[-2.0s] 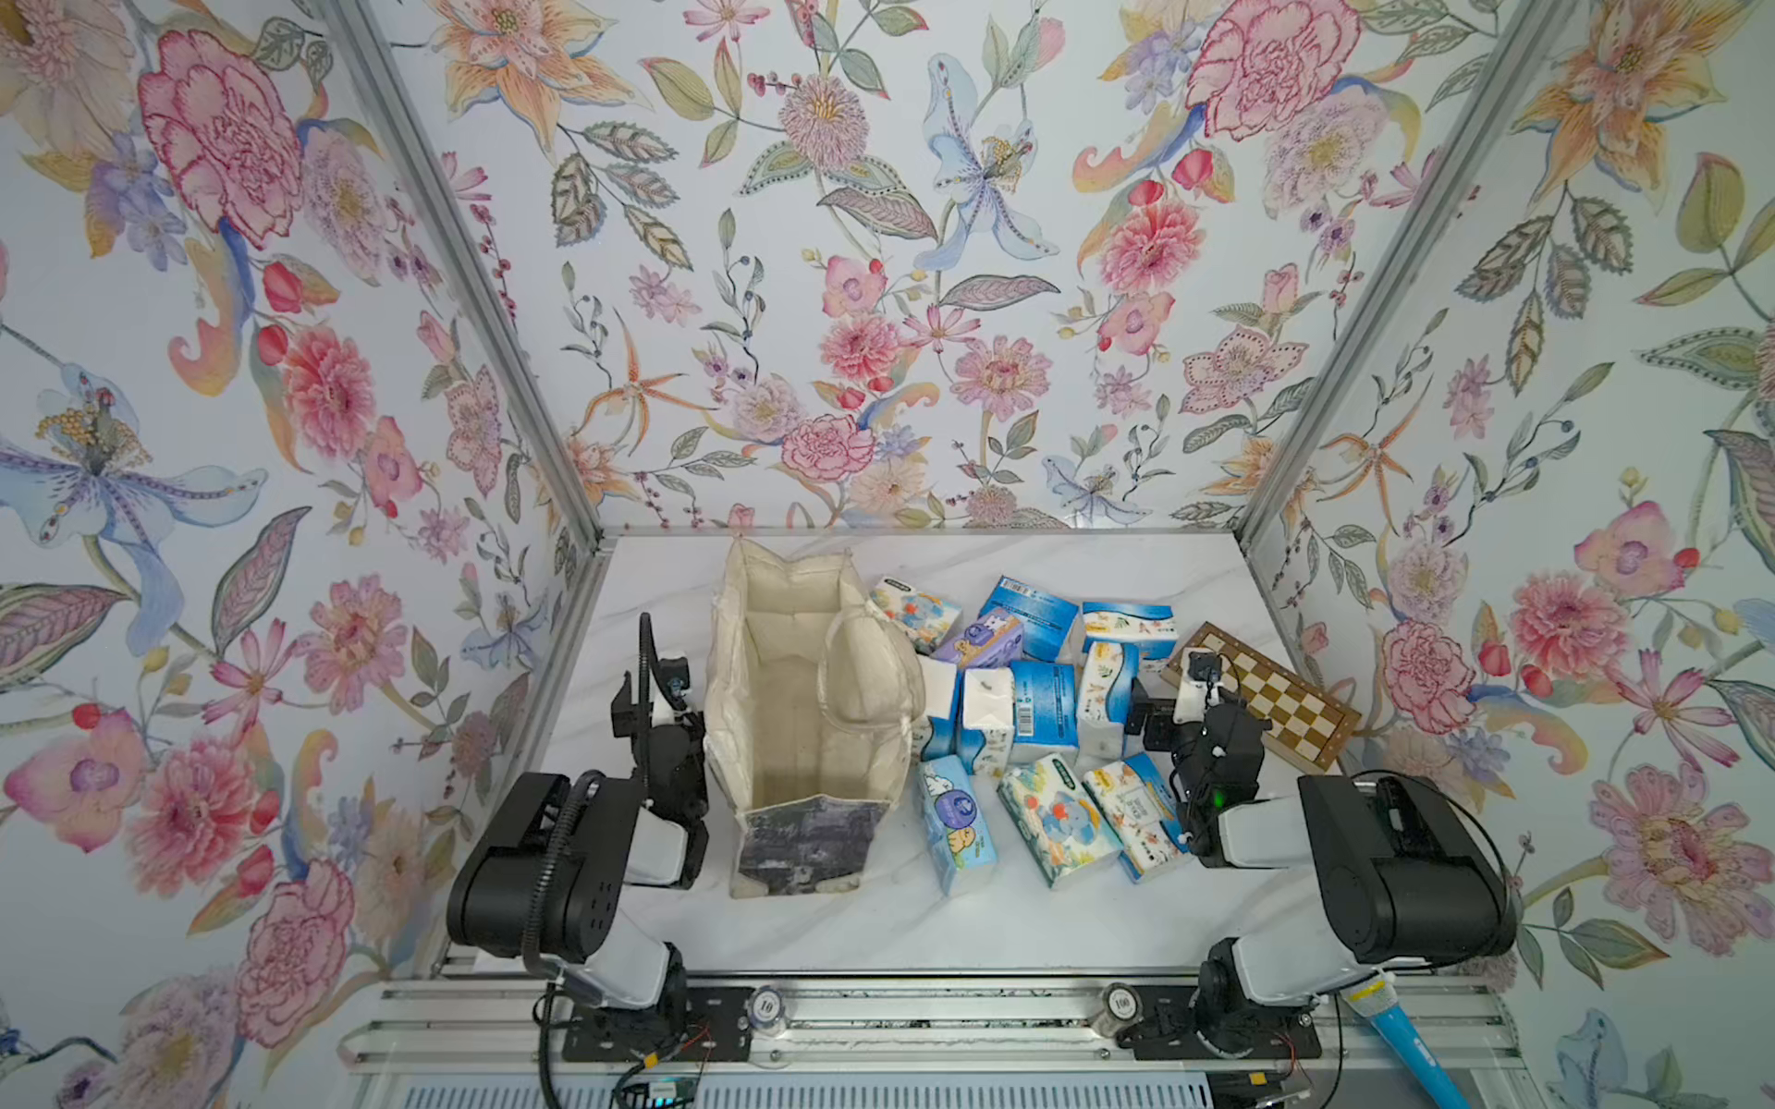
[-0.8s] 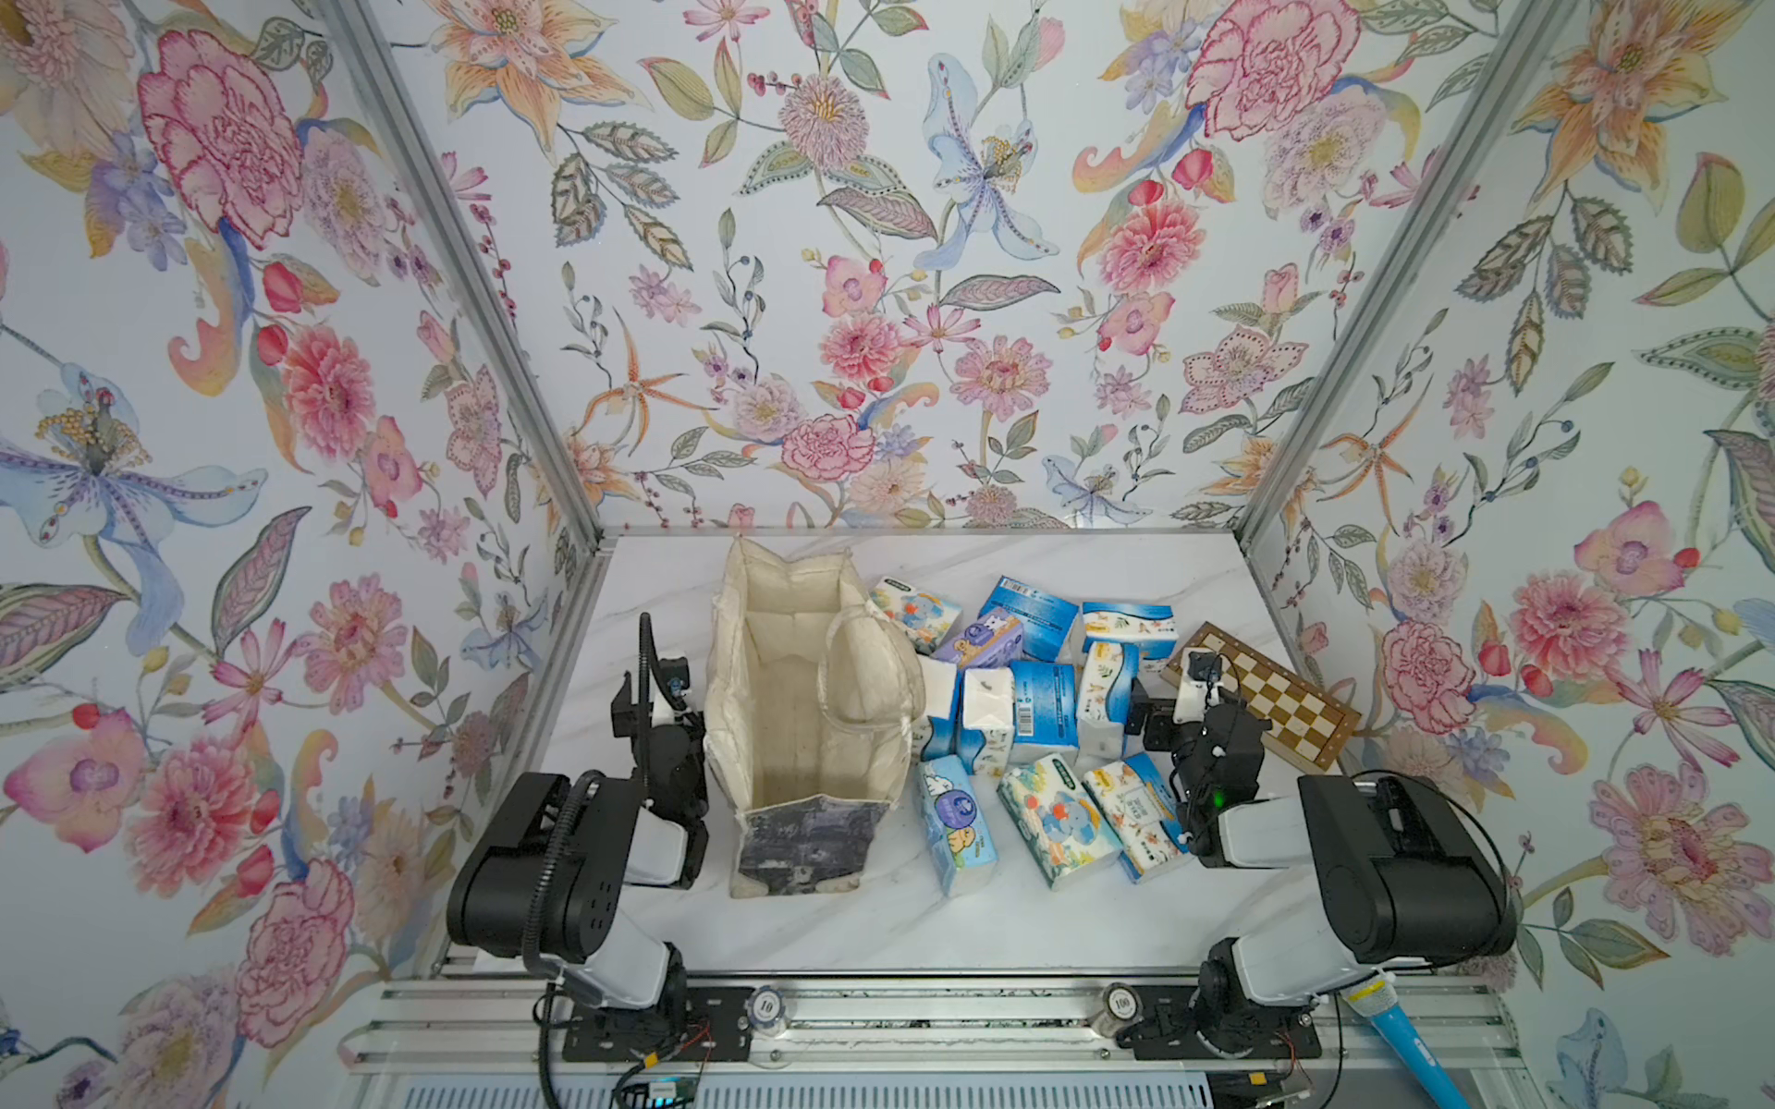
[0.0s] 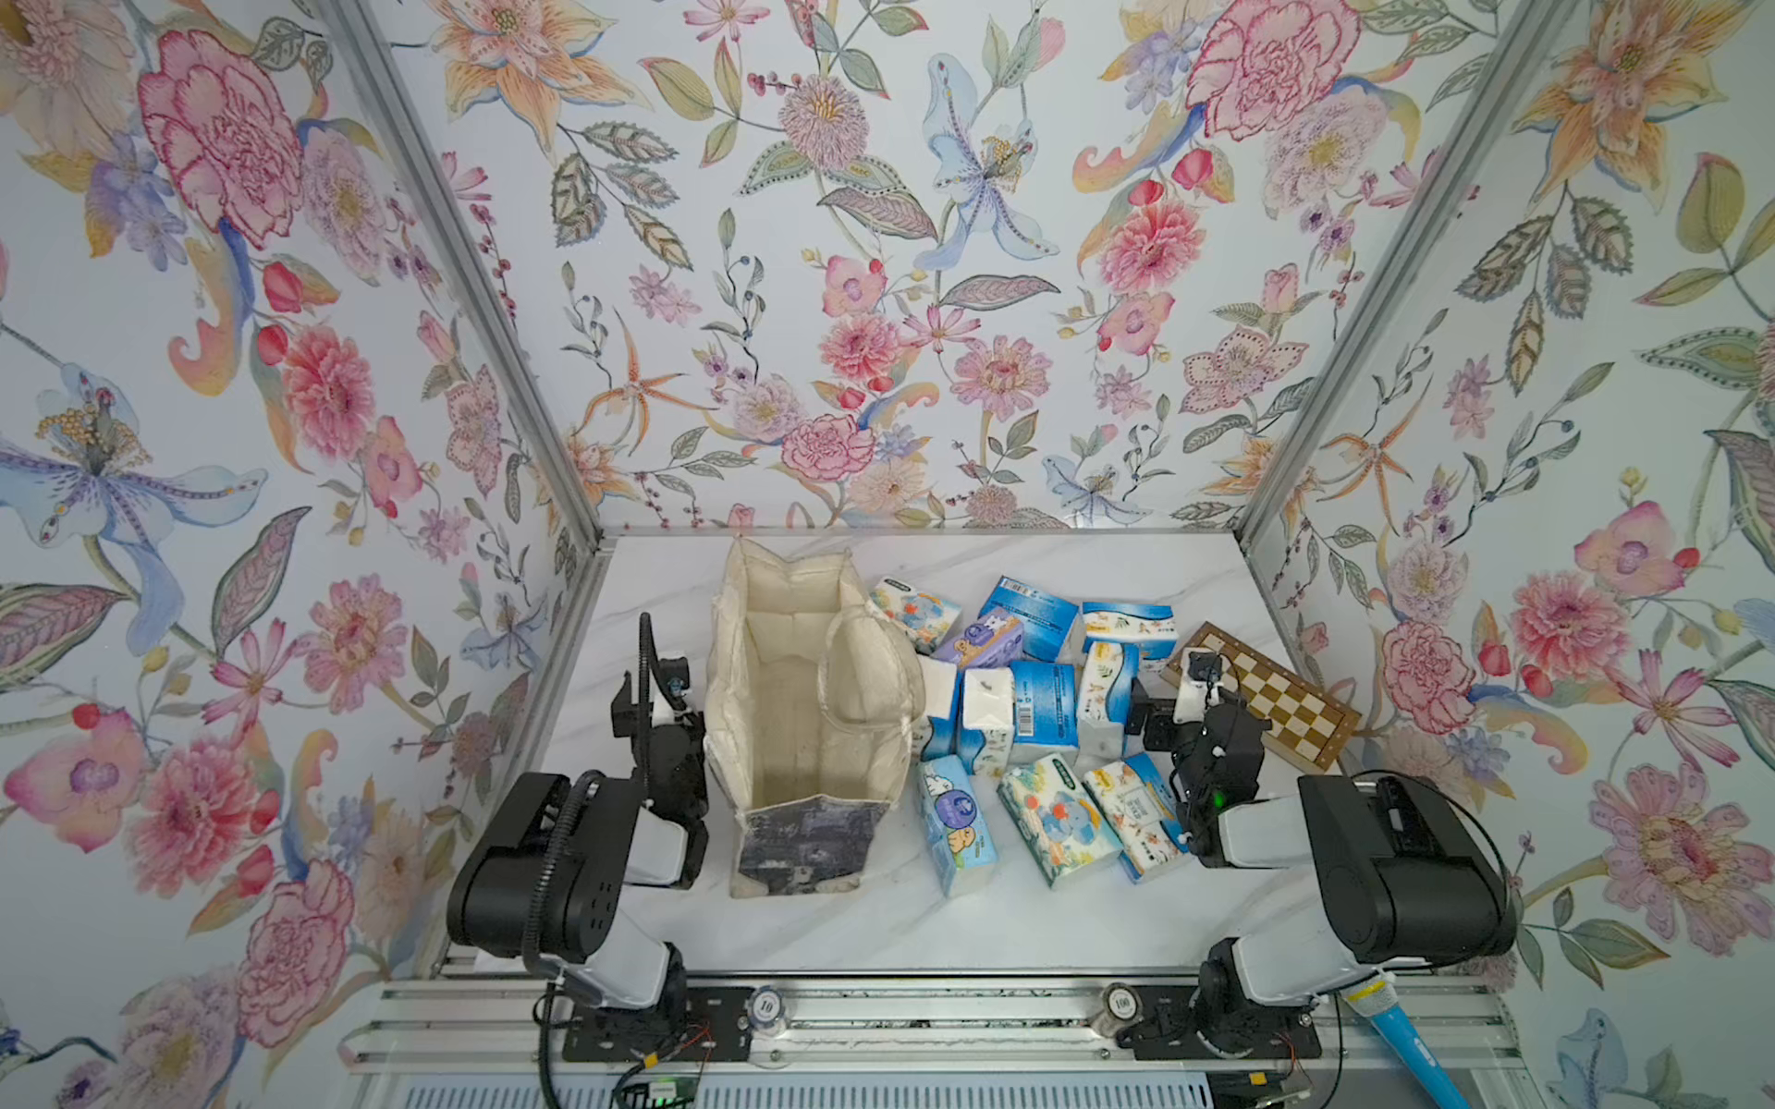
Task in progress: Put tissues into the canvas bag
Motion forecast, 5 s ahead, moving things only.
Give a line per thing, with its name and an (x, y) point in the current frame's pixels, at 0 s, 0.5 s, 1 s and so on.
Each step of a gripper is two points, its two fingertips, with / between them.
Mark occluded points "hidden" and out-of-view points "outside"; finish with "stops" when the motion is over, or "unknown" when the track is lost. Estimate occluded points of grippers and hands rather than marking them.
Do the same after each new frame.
blue and white tissue pack: (985, 715) (985, 715) (985, 715) (985, 715) (985, 715) (985, 715) (985, 715) (985, 715) (985, 715) (982, 715) (916, 671)
robot's left gripper: (634, 675)/(707, 669) (634, 675)/(707, 669) (635, 674)/(708, 669) (557, 657)/(629, 633) (536, 639)/(613, 618) (611, 626)/(670, 619) (651, 635)/(707, 632) (677, 638)/(734, 638) (698, 640)/(732, 641) (714, 639)/(734, 640) (723, 640)/(726, 640)
robot's right gripper: (1136, 683)/(1205, 686) (1136, 683)/(1205, 686) (1136, 683)/(1205, 686) (1134, 683)/(1204, 685) (1147, 640)/(1213, 644) (1030, 621)/(1085, 611) (976, 710)/(1034, 698) (970, 719)/(1030, 708) (955, 709)/(1013, 699) (974, 705)/(997, 700) (997, 614)/(1017, 607)

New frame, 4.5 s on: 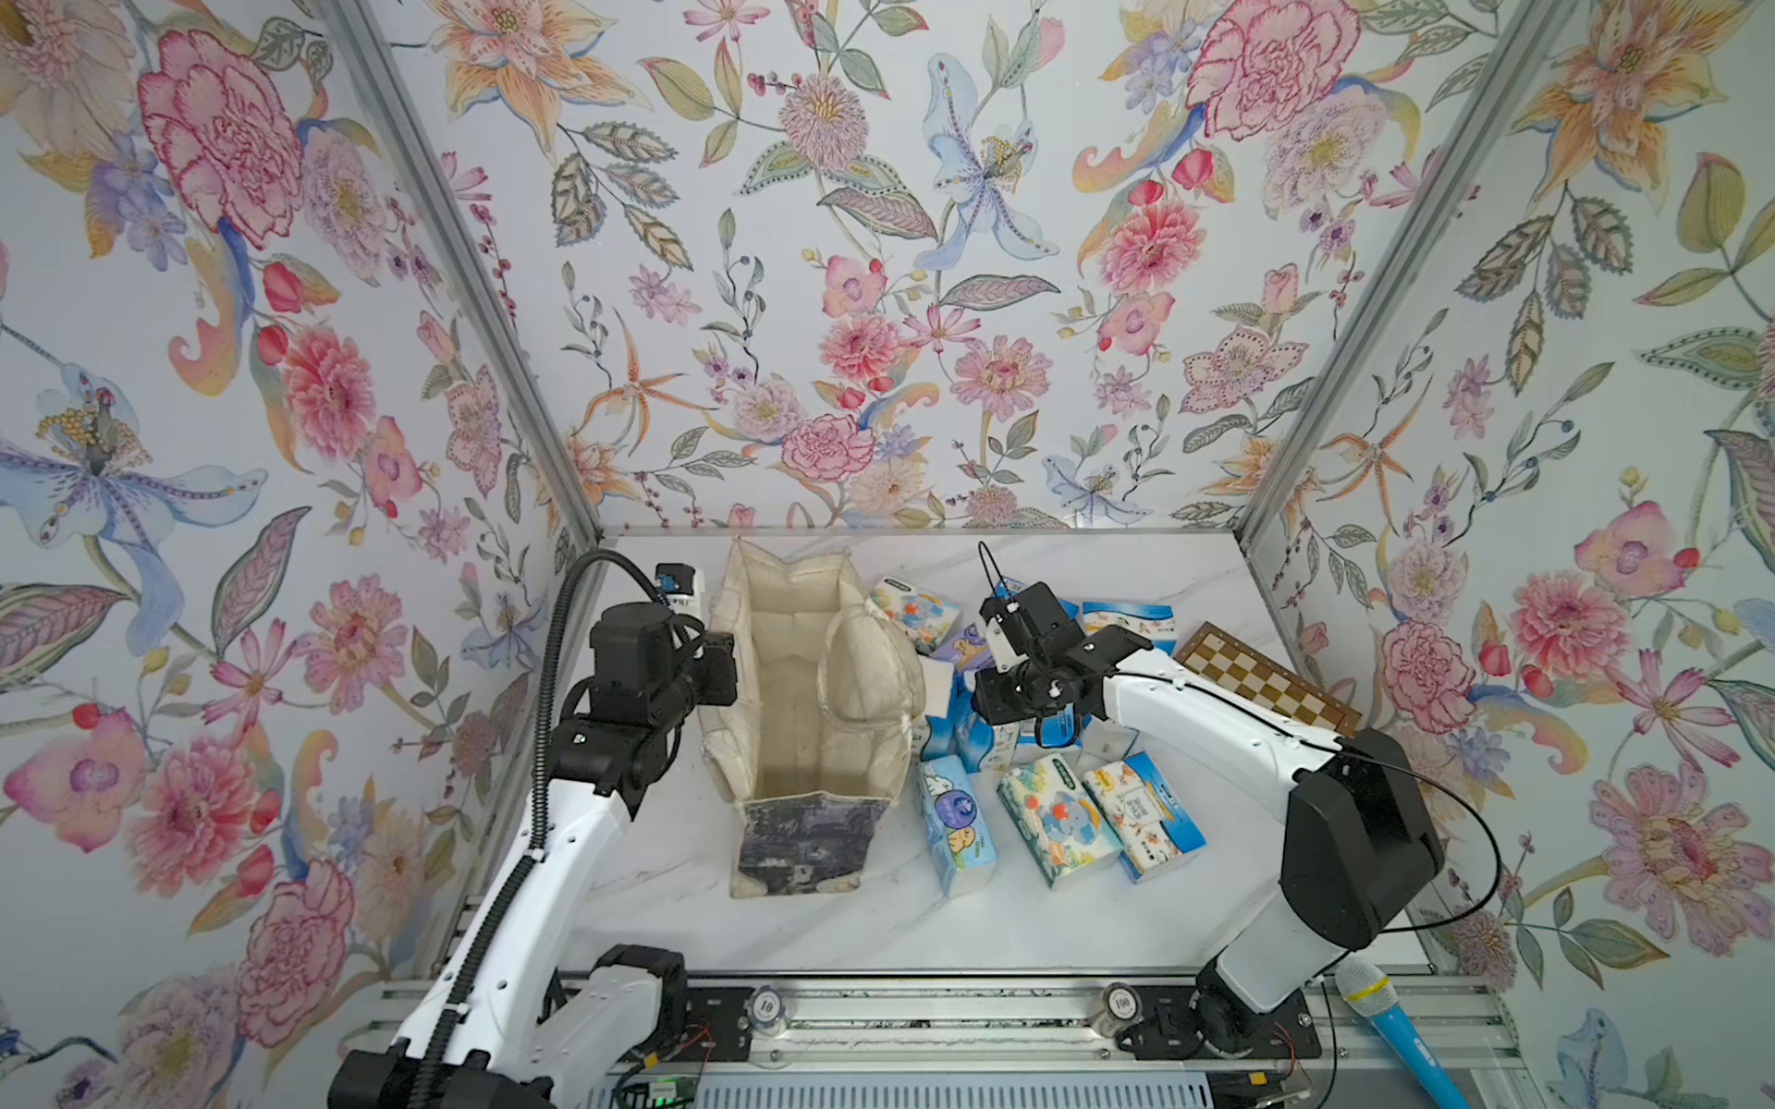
blue and white tissue pack: (982, 715) (912, 668) (843, 625) (798, 649) (782, 688) stops
light blue cartoon tissue pack: (954, 823) (954, 823) (954, 823) (954, 823) (954, 823) (954, 823) (954, 823) (954, 823) (961, 803) (971, 763) (962, 615)
robot's right gripper: (976, 705)/(996, 700) (996, 605)/(1016, 598) (859, 623)/(872, 610) (793, 635)/(814, 620) (772, 641)/(811, 614) (876, 617)/(920, 580) (953, 787)/(998, 759) (936, 840)/(991, 810) (940, 848)/(987, 825) (974, 787)/(995, 780) (951, 630)/(971, 619)

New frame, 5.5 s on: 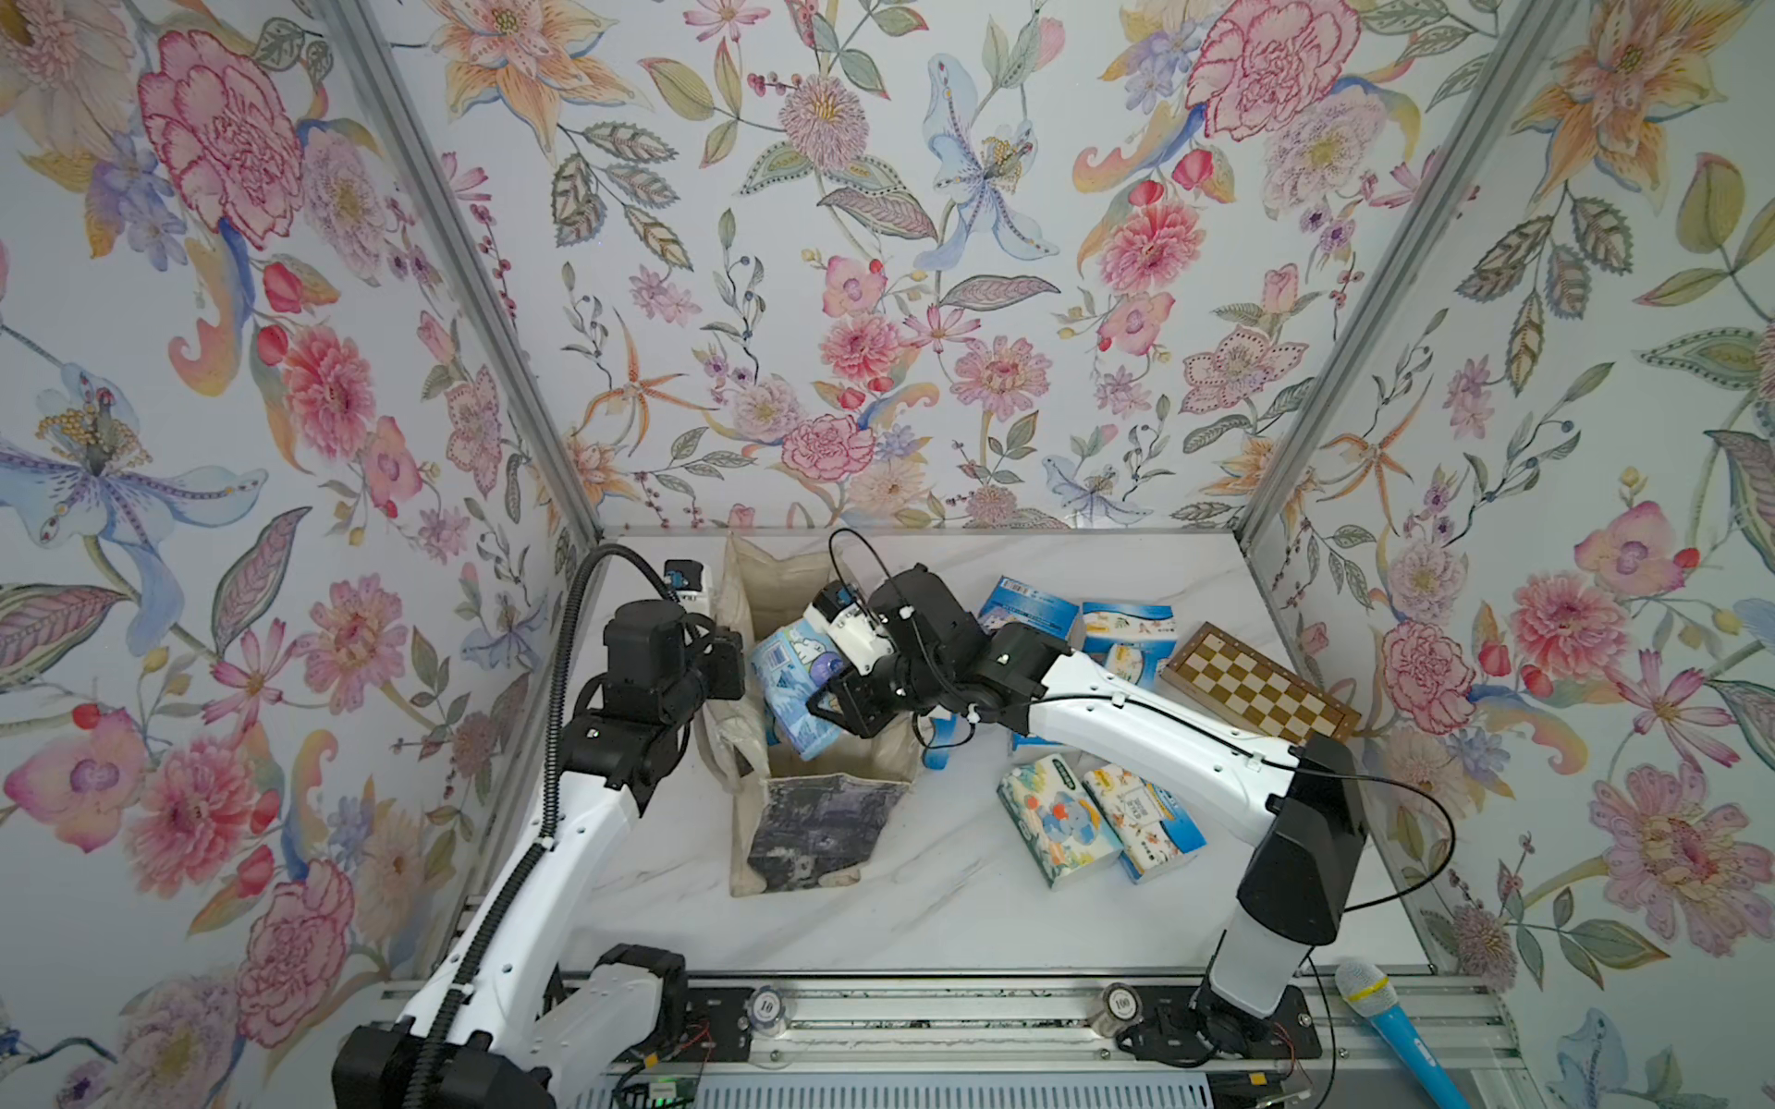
light blue cartoon tissue pack: (807, 682) (807, 737) (802, 757) (802, 757) (801, 757) (799, 757) (799, 757) (799, 757) (799, 757) (799, 757) hidden
blue and white tissue pack: (935, 713) (935, 713) (935, 713) (935, 713) (935, 713) (932, 713) (942, 710) (954, 699) (940, 596) (804, 682) (784, 692)
robot's right gripper: (811, 705)/(828, 692) (810, 784)/(839, 759) (819, 723)/(856, 686) (965, 661)/(1014, 645) (931, 687)/(983, 675) (898, 703)/(953, 689) (903, 703)/(953, 691) (944, 695)/(972, 687) (953, 601)/(978, 585) (807, 679)/(828, 660) (755, 687)/(783, 664)

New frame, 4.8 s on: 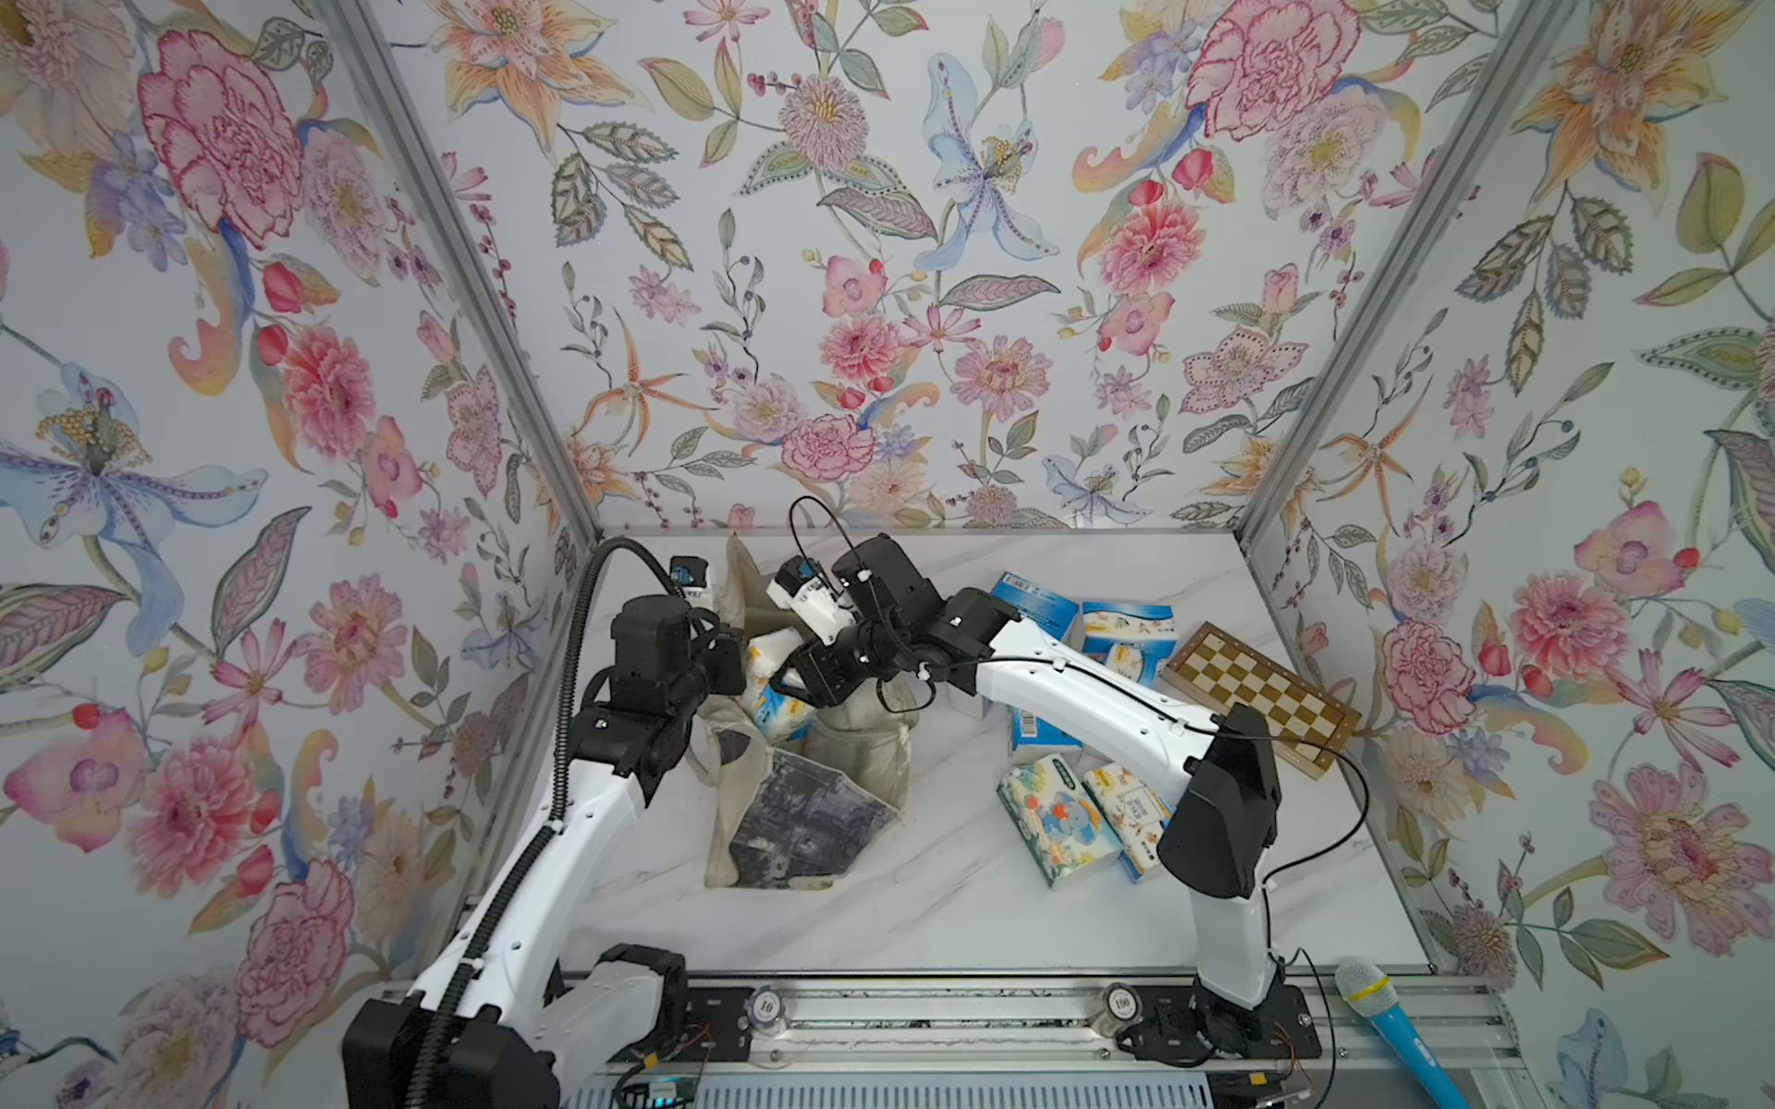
cream canvas bag: (804, 721) (799, 715) (800, 716) (801, 717) (802, 718) (802, 718) (802, 718) (792, 676) stops
blue and white tissue pack: hidden hidden hidden hidden (774, 676) (774, 676) (774, 676) (783, 653) (796, 651) (810, 653) (813, 654)
blue and white tissue pack: (782, 688) (788, 699) (794, 713) (799, 726) (804, 737) (804, 737) (804, 737) (807, 724) (816, 722) (828, 723) (834, 721)
robot's left gripper: (728, 629)/(729, 629) (727, 628)/(727, 628) (726, 628)/(727, 629) (733, 630)/(737, 630) (736, 629)/(757, 631) (739, 642)/(746, 642) (740, 650)/(741, 650) (727, 612)/(727, 612) (718, 560)/(719, 560) (708, 600)/(708, 600) (706, 607)/(706, 607)
robot's right gripper: (772, 686)/(796, 666) (765, 703)/(808, 664) (858, 634)/(905, 596) (884, 681)/(915, 659) (882, 675)/(887, 672) (871, 653)/(901, 635) (874, 676)/(897, 665) (860, 670)/(861, 669) (830, 634)/(831, 633) (853, 654)/(855, 653) (906, 645)/(913, 644)

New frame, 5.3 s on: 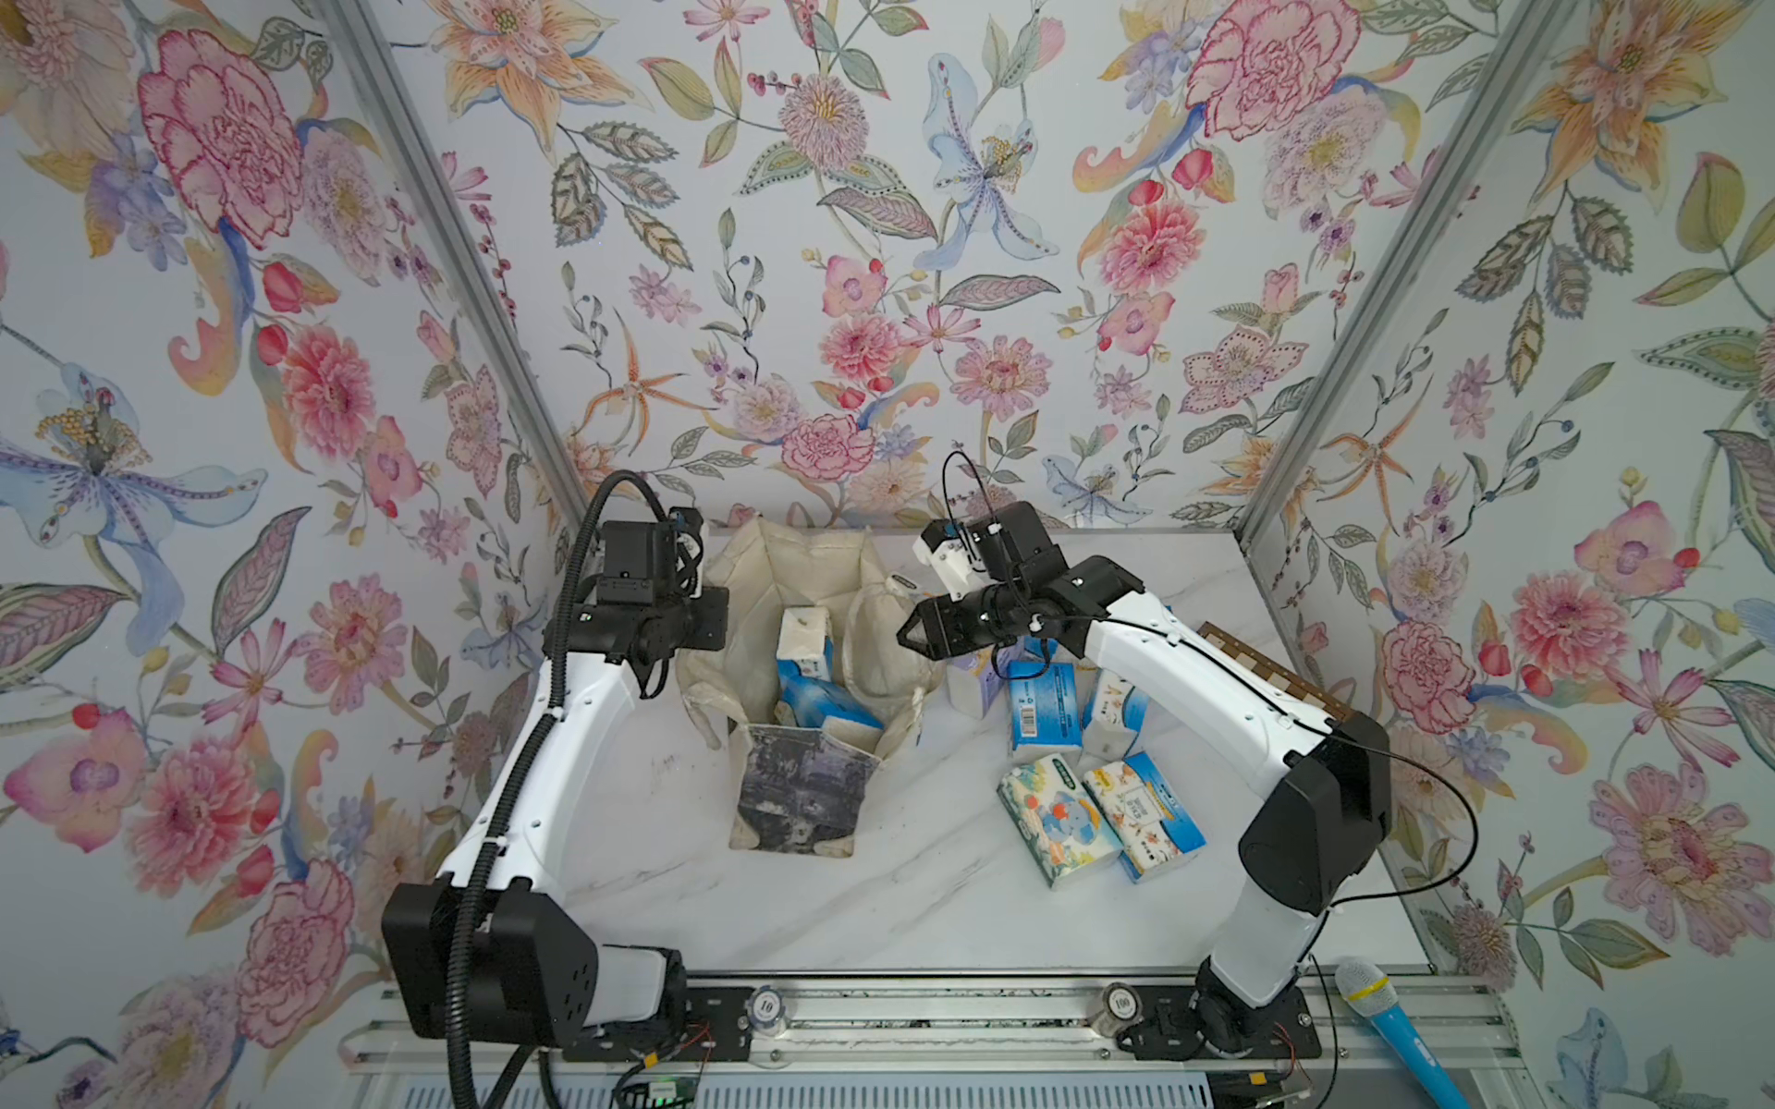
blue and white tissue pack: (1115, 701) (1115, 701) (1115, 701) (1117, 703) (1100, 669) (975, 542) (808, 610) (813, 637) (799, 642) stops
robot's right gripper: (900, 638)/(926, 631) (1064, 615)/(1107, 620) (1101, 677)/(1166, 692) (1090, 688)/(1143, 707) (1119, 673)/(1149, 685) (943, 520)/(968, 513) (803, 622)/(827, 613) (798, 636)/(828, 628) (776, 652)/(816, 638) (841, 585)/(866, 570) (825, 662)/(843, 650)

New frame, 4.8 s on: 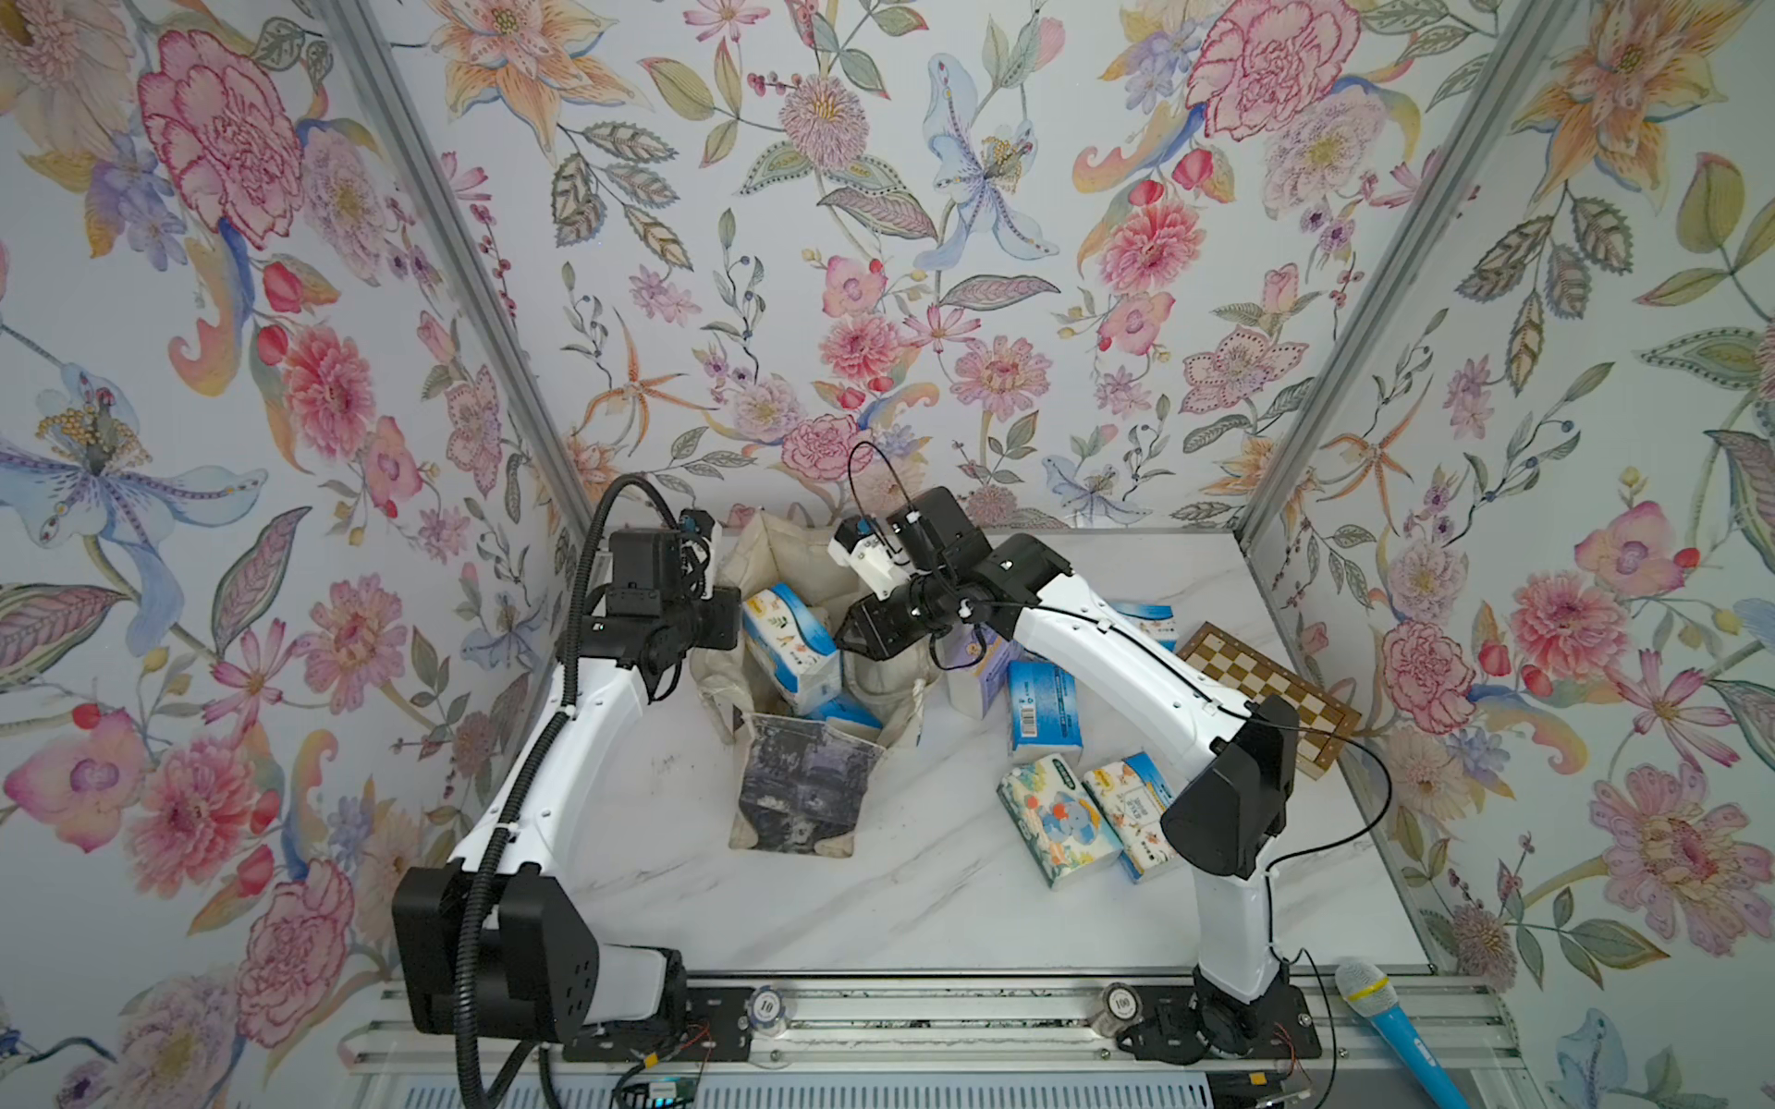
blue and white tissue pack: (790, 643) (780, 641) (766, 646) (760, 667) stops
multicoloured patterned tissue pack: (1057, 818) (1057, 818) (1057, 818) (1057, 818) (1057, 818) (1057, 818) (1057, 818) (1057, 818) (1057, 818) (1037, 822) (1016, 828)
robot's right gripper: (836, 642)/(853, 632) (796, 677)/(813, 664) (769, 670)/(785, 659) (820, 614)/(848, 589) (1048, 625)/(1097, 622) (1104, 732)/(1167, 736) (1080, 806)/(1141, 804) (1035, 823)/(1107, 813) (1031, 824)/(1102, 810) (1004, 825)/(1070, 812) (979, 845)/(1043, 826)

